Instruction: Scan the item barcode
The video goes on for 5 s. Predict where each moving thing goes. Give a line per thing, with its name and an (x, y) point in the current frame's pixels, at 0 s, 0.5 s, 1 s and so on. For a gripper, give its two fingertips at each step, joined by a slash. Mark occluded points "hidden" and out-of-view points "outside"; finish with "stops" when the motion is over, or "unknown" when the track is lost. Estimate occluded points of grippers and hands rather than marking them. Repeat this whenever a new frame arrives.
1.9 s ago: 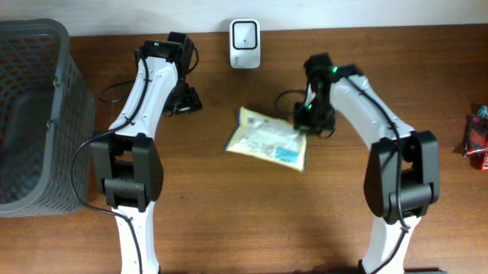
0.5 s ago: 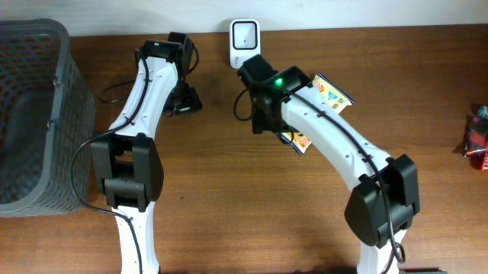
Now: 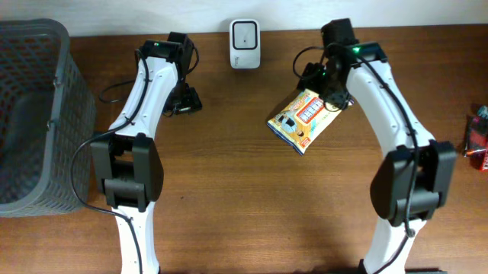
yellow snack bag: (311, 113) (309, 115) (296, 97) (256, 52) (264, 43) (282, 42) (329, 62) (395, 98) (448, 126) stops
robot's right gripper: (302, 88)/(329, 100) (300, 114)/(311, 120) (297, 101)/(297, 101) (263, 47)/(263, 47) (257, 56)/(257, 56) (259, 55)/(259, 55) (403, 49)/(403, 50) (467, 98)/(486, 112) (442, 94)/(471, 120) (392, 112)/(432, 130) (366, 198)/(408, 204)

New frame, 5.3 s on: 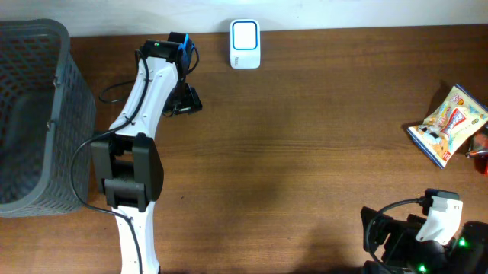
robot's left gripper: (154, 122)/(188, 114) (154, 122)/(188, 114) (154, 122)/(188, 114) (154, 122)/(188, 114) (154, 122)/(188, 114) (154, 122)/(188, 114) (154, 122)/(188, 114) (154, 122)/(188, 114) (154, 122)/(188, 114) (152, 121)/(187, 113) (135, 120)/(175, 110)
robot's right gripper: (364, 207)/(406, 213) (340, 189)/(379, 177) (326, 176)/(363, 162) (335, 167)/(373, 158) (337, 168)/(375, 162) (341, 167)/(379, 163) stops

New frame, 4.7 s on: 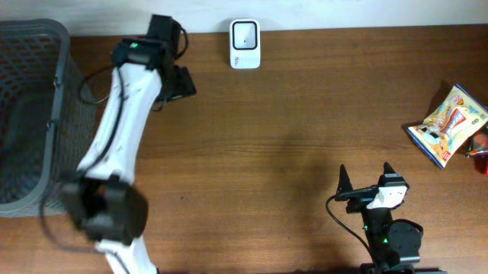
robot's left gripper: (145, 104)/(182, 92) (127, 157)/(168, 146) (102, 187)/(146, 174) (97, 190)/(137, 174) (111, 172)/(154, 166) (113, 168)/(156, 164) (123, 174)/(164, 172) stops

